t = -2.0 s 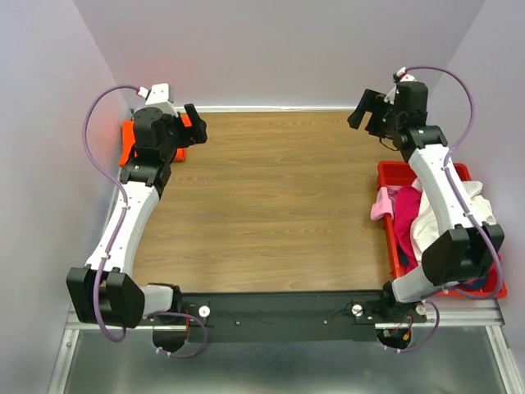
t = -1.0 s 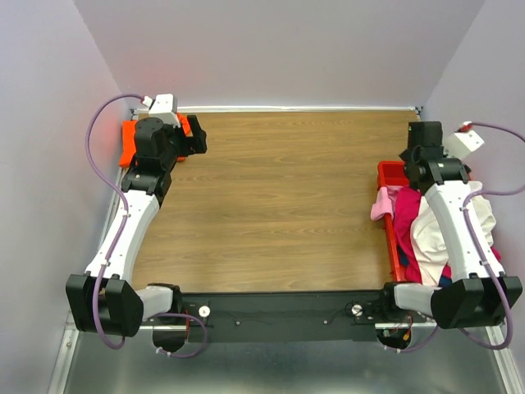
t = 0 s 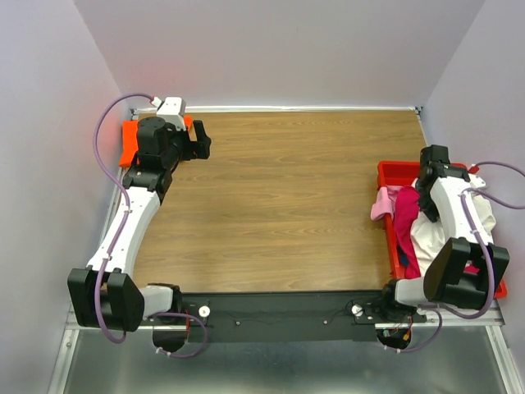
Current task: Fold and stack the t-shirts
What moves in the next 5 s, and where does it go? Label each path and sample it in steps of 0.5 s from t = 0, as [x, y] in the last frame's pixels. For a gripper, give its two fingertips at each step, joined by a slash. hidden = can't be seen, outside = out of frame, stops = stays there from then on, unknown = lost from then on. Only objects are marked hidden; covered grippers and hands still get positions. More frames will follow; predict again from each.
white t-shirt: [448, 226] [452, 187] [413, 128] [306, 108] [248, 181] [248, 181] [248, 181] [248, 181] [248, 180] [248, 179] [253, 171]
robot's left gripper: [182, 138]/[209, 139] [181, 139]/[208, 139] [183, 138]/[210, 138] [178, 132]/[206, 132] [173, 146]/[201, 142] [185, 176]/[207, 174] [196, 187]/[212, 186] [209, 181]/[210, 181] [217, 168]/[217, 168] [215, 161]/[215, 161] [192, 132]/[192, 132]
robot's right gripper: [436, 221]/[436, 221] [474, 157]/[474, 157] [414, 37]/[414, 37] [307, 24]/[307, 24] [309, 155]/[334, 159] [299, 179]/[320, 180] [299, 185]/[319, 187] [299, 186]/[318, 189] [311, 200]/[330, 203] [319, 184]/[319, 184] [343, 131]/[343, 131]

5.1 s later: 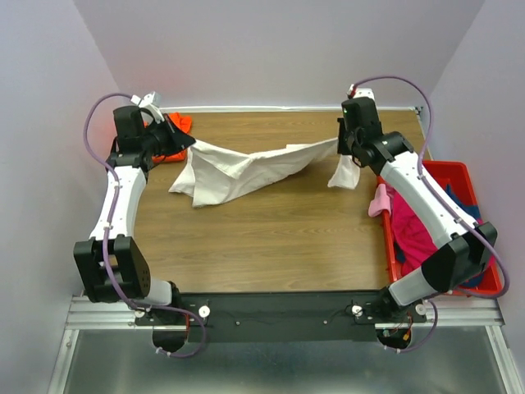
white t-shirt: [254, 169] [262, 179] [262, 179] [262, 179] [262, 179] [262, 179] [261, 178] [261, 178] [261, 178] [258, 161] [251, 118]
robot's left gripper: [194, 139]/[194, 139] [194, 180]/[206, 175] [184, 190]/[196, 187] [197, 187]/[206, 185] [199, 185]/[201, 185] [200, 181]/[200, 181] [202, 164]/[202, 164] [204, 165]/[204, 165] [204, 164]/[204, 164] [206, 133]/[206, 133] [183, 35]/[183, 35]
robot's right gripper: [345, 143]/[345, 143] [329, 174]/[344, 175] [321, 178]/[337, 179] [318, 181]/[334, 182] [317, 181]/[333, 182] [317, 184]/[333, 186] [320, 199]/[332, 200] [316, 206]/[324, 207] [320, 205]/[320, 205] [325, 160]/[325, 160] [351, 74]/[351, 74]

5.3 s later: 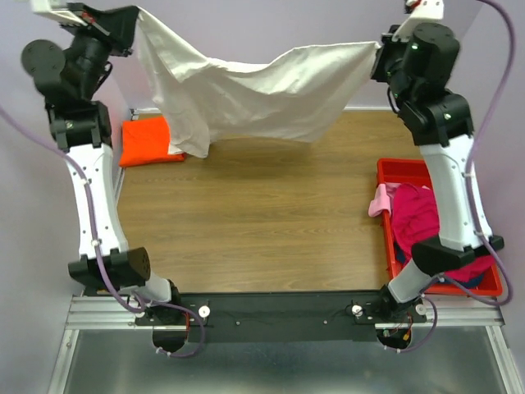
white t-shirt: [246, 92] [258, 103] [258, 106] [258, 93] [252, 139] [257, 178] [262, 192] [264, 195] [264, 195] [264, 190] [264, 179]
robot's left gripper: [134, 4]/[134, 4] outside [151, 13]/[151, 13] outside [71, 0]/[71, 0] outside [217, 90]/[230, 89] [203, 117]/[220, 116] [201, 178]/[219, 175] [203, 170]/[220, 167] [205, 150]/[222, 147]
robot's right gripper: [380, 50]/[380, 50] [443, 15]/[443, 15] [383, 48]/[383, 48] [407, 30]/[407, 30] [449, 13]/[449, 13] [400, 32]/[400, 32] [347, 114]/[365, 117] [325, 128]/[347, 131] [300, 159]/[320, 161] [300, 171]/[320, 174] [295, 158]/[314, 163]

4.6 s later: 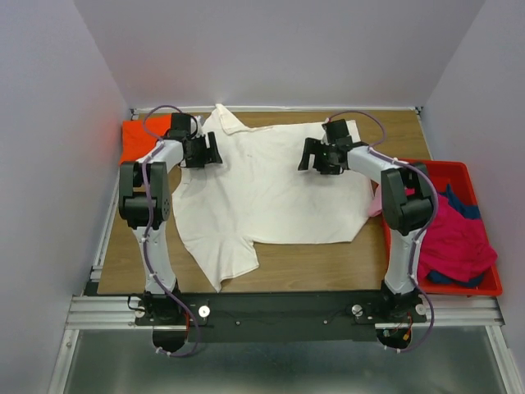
white t-shirt: [264, 188] [263, 176] [261, 172] [260, 172] [260, 169] [261, 164] stops
robot's left gripper: [204, 165]/[221, 162] [205, 145]/[221, 142] [204, 136]/[221, 135] [198, 154]/[217, 153] [196, 177]/[215, 175] [198, 156]/[217, 155] [191, 151]/[211, 149] [180, 210]/[200, 203] [181, 219]/[193, 214] [172, 220]/[183, 213] [179, 222]/[188, 217]
robot's right gripper: [299, 169]/[319, 173] [294, 155]/[313, 160] [292, 148]/[312, 152] [294, 159]/[314, 162] [293, 172]/[313, 174] [290, 161]/[311, 164] [287, 151]/[307, 154] [288, 155]/[308, 158] [290, 161]/[310, 164] stops

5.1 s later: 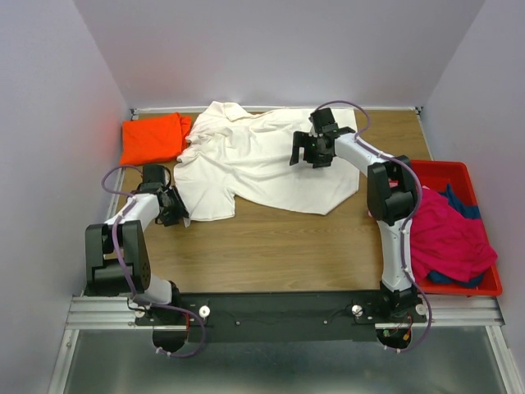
robot's left gripper: [180, 221]/[188, 217] [189, 216]/[189, 216] [164, 180]/[164, 180] [170, 183]/[170, 183] [170, 184]/[170, 184] [169, 185]/[169, 185] [169, 185]/[169, 185] [169, 185]/[169, 185] [169, 189]/[169, 189] stops
robot's right gripper: [291, 164]/[311, 167] [292, 167]/[313, 170] [305, 182]/[326, 186] [314, 200]/[336, 207] [328, 200]/[328, 200] [332, 166]/[349, 171] [342, 213]/[348, 215] [333, 209]/[343, 211] [327, 191]/[339, 194] [335, 205]/[346, 209] [336, 214]/[345, 217]

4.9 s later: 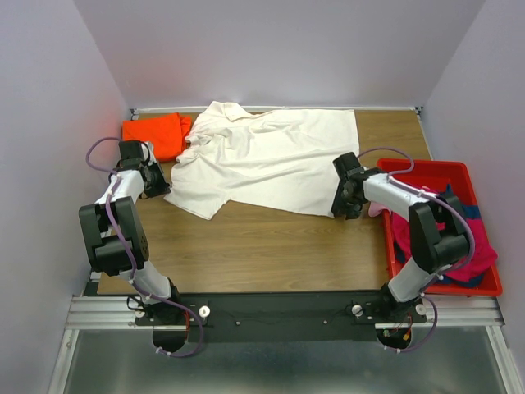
white t-shirt: [263, 160] [263, 159] [262, 158] [263, 158] [265, 161] [266, 162] [266, 162] [266, 162] [266, 163] [268, 170] [268, 177]
robot's left gripper: [170, 190]/[170, 190] [170, 191]/[170, 191] [170, 191]/[170, 191] [170, 191]/[170, 191] [170, 191]/[170, 191] [170, 191]/[170, 191] [170, 192]/[170, 192] [170, 192]/[170, 192] [171, 196]/[171, 196] [172, 202]/[172, 202] [166, 211]/[166, 211]
robot's right gripper: [336, 214]/[346, 217] [331, 204]/[340, 207] [330, 195]/[330, 195] [338, 188]/[338, 188] [341, 205]/[347, 207] [346, 228]/[356, 231] [350, 217]/[359, 221] [345, 218]/[353, 222] [349, 221]/[349, 221] [356, 234]/[356, 234] [360, 241]/[360, 241]

